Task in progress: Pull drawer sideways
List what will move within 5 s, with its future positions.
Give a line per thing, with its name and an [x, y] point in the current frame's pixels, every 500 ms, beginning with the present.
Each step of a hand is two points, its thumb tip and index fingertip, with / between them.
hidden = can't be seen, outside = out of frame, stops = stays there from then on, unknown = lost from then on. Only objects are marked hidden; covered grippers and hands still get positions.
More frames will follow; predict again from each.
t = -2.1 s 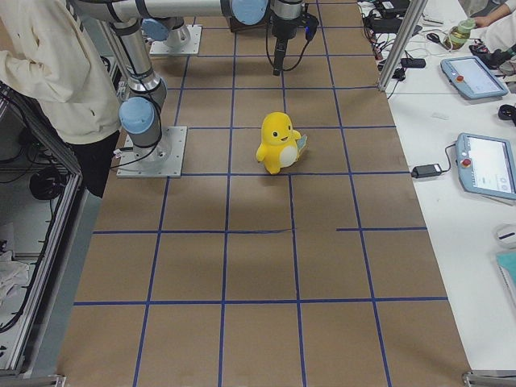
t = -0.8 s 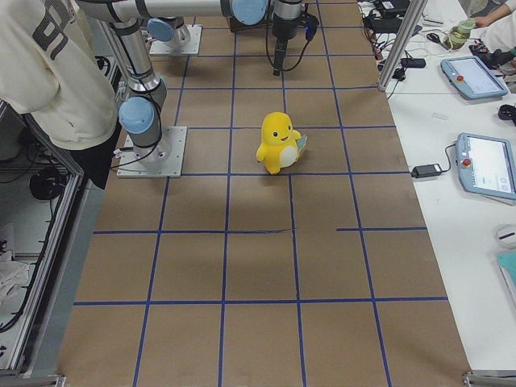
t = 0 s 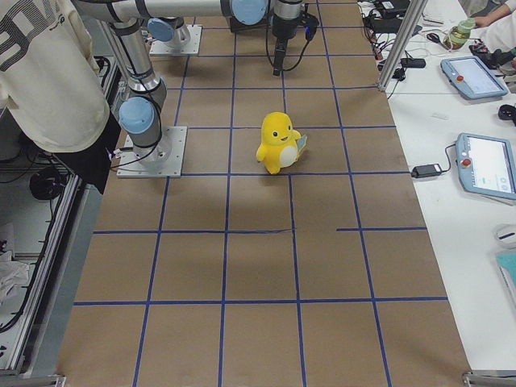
human hand on the right: outside outside outside outside outside [119, 71]/[118, 77] [103, 75]/[102, 80] [86, 79]/[85, 84] [78, 80]/[77, 85] stops

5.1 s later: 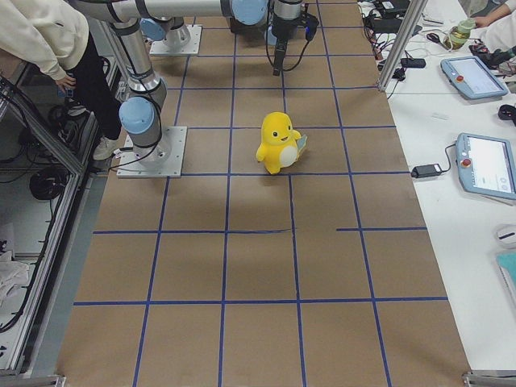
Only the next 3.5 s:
human hand on the right: [75, 79]/[75, 85] [71, 80]/[72, 86] [70, 78]/[70, 84] [69, 74]/[69, 80] [82, 68]/[83, 74] [95, 62]/[97, 69] [102, 59]/[106, 65] outside

